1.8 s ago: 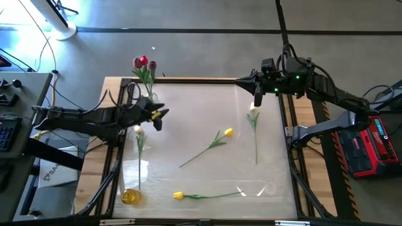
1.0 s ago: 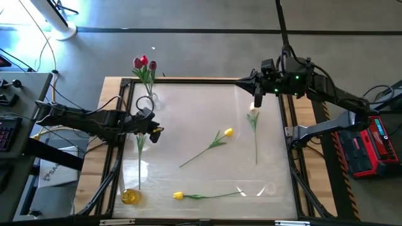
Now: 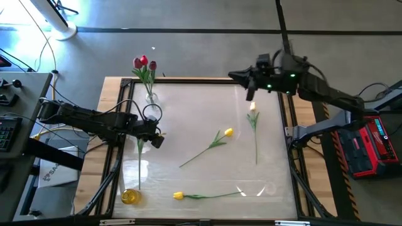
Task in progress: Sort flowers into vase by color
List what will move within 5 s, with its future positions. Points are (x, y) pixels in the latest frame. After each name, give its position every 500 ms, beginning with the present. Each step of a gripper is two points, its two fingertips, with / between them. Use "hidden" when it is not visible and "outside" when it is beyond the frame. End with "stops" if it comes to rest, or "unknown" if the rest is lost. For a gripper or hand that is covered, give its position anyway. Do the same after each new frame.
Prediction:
robot's left gripper: (157, 138)/(162, 141) (157, 141)/(160, 143) (158, 143)/(159, 144) (161, 142)/(162, 143) (165, 141)/(167, 142) (165, 143)/(166, 144) (165, 143)/(166, 144) (165, 142)/(166, 143) (166, 142)/(167, 143) stops
robot's right gripper: (228, 75)/(229, 74) (212, 98)/(212, 97) (225, 115)/(225, 115) (251, 119)/(252, 119) (258, 139)/(258, 139) (252, 151)/(252, 151) (251, 143)/(251, 143) (249, 139)/(251, 138) (239, 127)/(241, 126) (254, 126)/(256, 125) (248, 120)/(250, 120)

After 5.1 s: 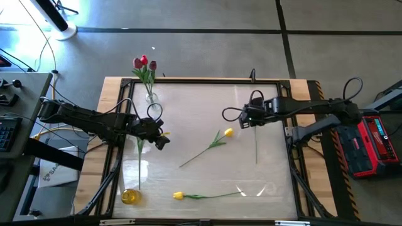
peach tulip: (254, 128) (254, 128) (254, 128) (253, 128) (242, 123) (222, 103) (199, 92) (193, 95) (193, 94) (189, 93) (175, 88)
robot's left gripper: (168, 140)/(169, 141) (168, 139)/(169, 140) (168, 135)/(169, 137) (168, 128)/(169, 130) (172, 128)/(173, 129) (177, 114)/(178, 117) (175, 100)/(175, 107) (187, 93)/(188, 102) (197, 94)/(198, 101) (195, 98)/(195, 98) (176, 92)/(177, 92)
robot's right gripper: (250, 120)/(253, 120) (245, 123)/(253, 120) (250, 131)/(257, 129) (251, 132)/(254, 132) (242, 127)/(243, 127) (224, 109)/(224, 109) (200, 101)/(200, 101) (195, 104)/(195, 104) (194, 102)/(194, 102) (198, 102)/(199, 98) (238, 97)/(240, 89)

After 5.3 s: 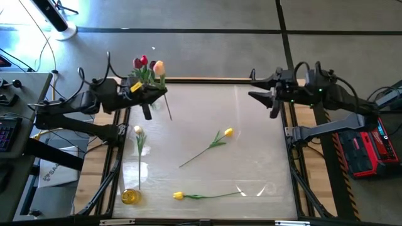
peach tulip: (163, 85) (164, 96) (162, 108) (159, 121) (149, 128) (129, 146) (117, 169) (104, 177) (90, 183) (77, 188) (90, 187)
robot's left gripper: (167, 89)/(167, 89) (167, 100)/(167, 100) (166, 111)/(166, 111) (163, 122)/(163, 122) (153, 131)/(153, 131) (133, 153)/(133, 153) (125, 175)/(125, 175) (117, 195)/(117, 195) (93, 192)/(93, 192) (85, 194)/(85, 194) (103, 187)/(103, 187)

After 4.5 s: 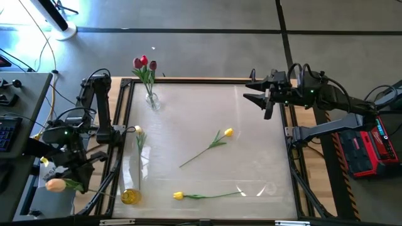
peach tulip: (77, 188) (90, 187) (103, 187) (114, 187) (115, 188) (116, 189) (116, 193) (115, 196) (114, 199) stops
yellow glass vase: (131, 196) (131, 196) (131, 196) (131, 196) (133, 192) (134, 188) stops
robot's left gripper: (85, 194)/(85, 194) (103, 187)/(103, 187) (113, 186)/(113, 186) (116, 190)/(116, 190) (119, 190)/(119, 190) (120, 189)/(117, 191) (119, 186)/(111, 193) (110, 180)/(100, 187) (119, 171)/(111, 180) (154, 162)/(151, 171) (174, 144)/(175, 150)

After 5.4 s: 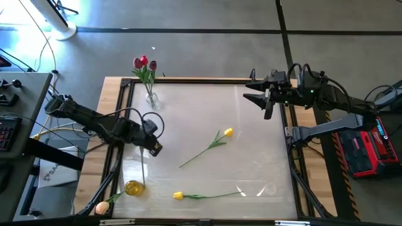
peach tulip: (114, 199) (114, 199) (114, 199) (114, 199) (114, 199) (109, 200) (104, 200) stops
peach tulip: (141, 152) (141, 152) (141, 152) (142, 152) (143, 152) (148, 150) (156, 145) (160, 144) (149, 152) (127, 158) (104, 159)
yellow glass vase: (134, 188) (134, 188) (134, 188) (134, 188) (134, 188) (127, 190) (120, 190) stops
robot's left gripper: (154, 140)/(158, 143) (136, 148)/(139, 149) (139, 152)/(145, 153) (137, 153)/(143, 155) (142, 156)/(145, 157) (146, 155)/(146, 155) (155, 150)/(155, 150) (157, 151)/(157, 151) (150, 166)/(150, 166) (124, 176)/(124, 176) (107, 169)/(107, 169)

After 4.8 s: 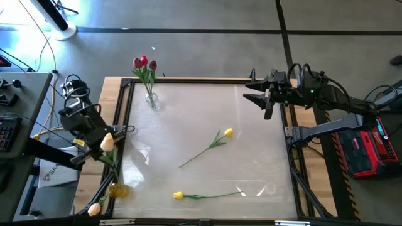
peach tulip: (111, 156) (94, 162) (92, 172) (98, 174) (104, 176) (106, 179) (107, 179) (104, 183) (106, 187) (108, 190) (109, 192)
robot's left gripper: (115, 169)/(115, 169) (99, 172)/(99, 172) (97, 184)/(97, 184) (105, 182)/(105, 182) (107, 182)/(107, 182) (108, 184)/(108, 184) (113, 180)/(113, 180) (100, 189)/(100, 189) (105, 186)/(101, 189) stops

